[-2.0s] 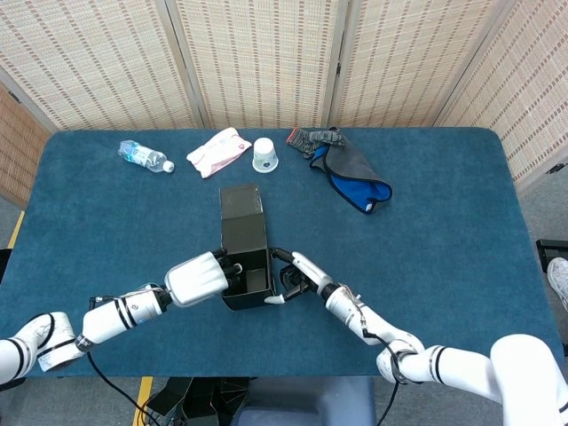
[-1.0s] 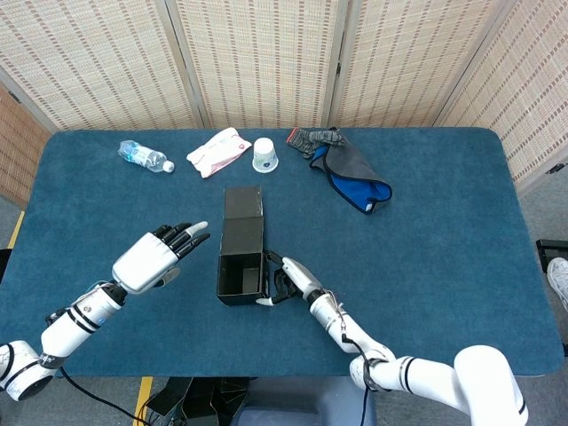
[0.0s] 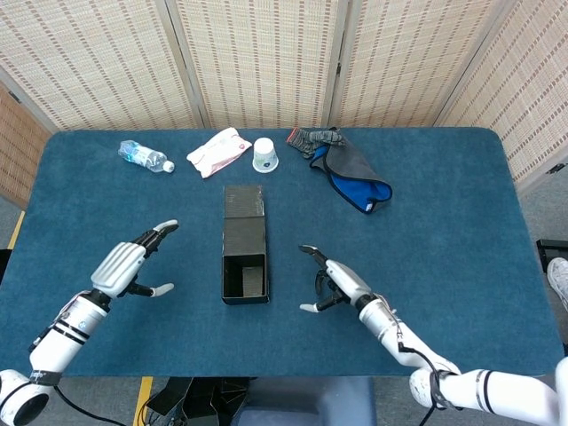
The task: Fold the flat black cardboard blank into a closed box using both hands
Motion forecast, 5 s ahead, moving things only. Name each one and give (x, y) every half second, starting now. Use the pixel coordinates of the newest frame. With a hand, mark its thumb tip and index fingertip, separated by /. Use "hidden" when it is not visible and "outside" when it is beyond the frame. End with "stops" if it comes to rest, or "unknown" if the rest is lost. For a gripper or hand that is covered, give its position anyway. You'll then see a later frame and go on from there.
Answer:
black cardboard box: (244, 246) (244, 246) (244, 246) (244, 246) (243, 246) (243, 246) (244, 244) (242, 241) (247, 243) (255, 246) (254, 254)
left robot hand: (173, 286)/(177, 222) (195, 304)/(198, 244) (213, 307)/(213, 250) (224, 305)/(221, 250) (231, 306)/(223, 254) (236, 305)/(223, 256) (236, 301)/(223, 254) (230, 301)/(219, 251) (231, 308)/(222, 255) (238, 314)/(231, 259) (240, 313)/(233, 259)
right robot hand: (300, 306)/(299, 248) (323, 288)/(328, 223) (335, 281)/(341, 214) (339, 281)/(345, 215) (343, 280)/(350, 216) (346, 279)/(352, 218) (345, 278)/(351, 219) (331, 274)/(337, 222) (301, 262)/(301, 221) (276, 249)/(277, 217) (268, 255)/(269, 219)

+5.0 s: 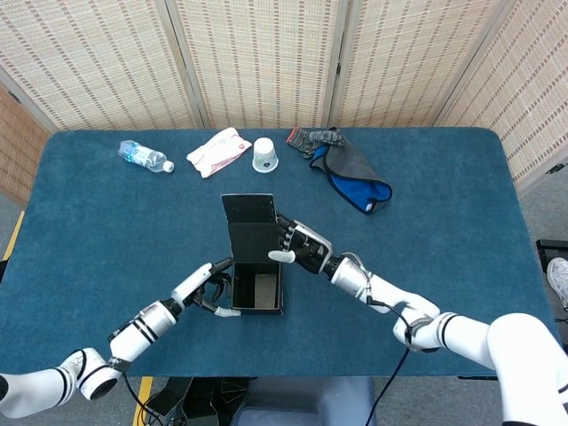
black cardboard box: (254, 254) (255, 281) (253, 280) (253, 281) (254, 280) (256, 279) (254, 285) (253, 286) (252, 284) (250, 281) (250, 277)
left robot hand: (240, 313)/(233, 259) (241, 309)/(229, 258) (240, 304)/(235, 254) (241, 306)/(240, 256) (242, 305)/(240, 256) (242, 302)/(238, 254) (237, 301)/(235, 252) (237, 300)/(233, 251) (237, 299)/(234, 249) (236, 297)/(234, 246) (233, 292)/(227, 239)
right robot hand: (268, 255)/(269, 219) (264, 278)/(240, 228) (264, 293)/(240, 241) (264, 301)/(240, 247) (258, 301)/(235, 246) (247, 301)/(227, 247) (245, 304)/(227, 253) (250, 303)/(232, 251) (256, 299)/(237, 246) (261, 297)/(241, 241) (267, 292)/(246, 240)

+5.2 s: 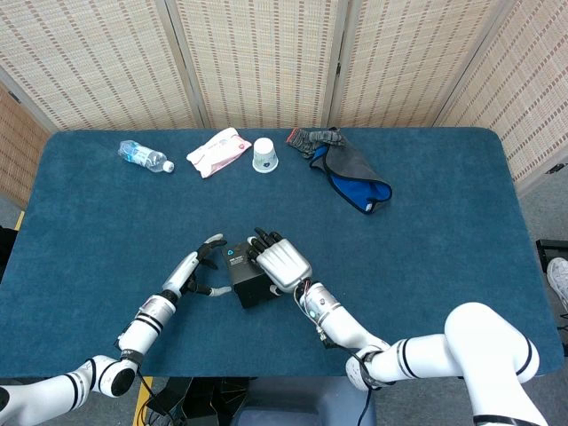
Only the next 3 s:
left robot hand: (232, 288)/(222, 235) (222, 285)/(212, 233) (212, 281)/(201, 230) (209, 279)/(198, 228) (203, 277)/(192, 222) (177, 274)/(160, 214) (128, 292)/(101, 228)
right robot hand: (271, 288)/(248, 240) (276, 281)/(253, 235) (270, 278)/(247, 236) (268, 277)/(245, 236) (269, 276)/(246, 230) (324, 264)/(313, 223) (401, 276)/(399, 242)

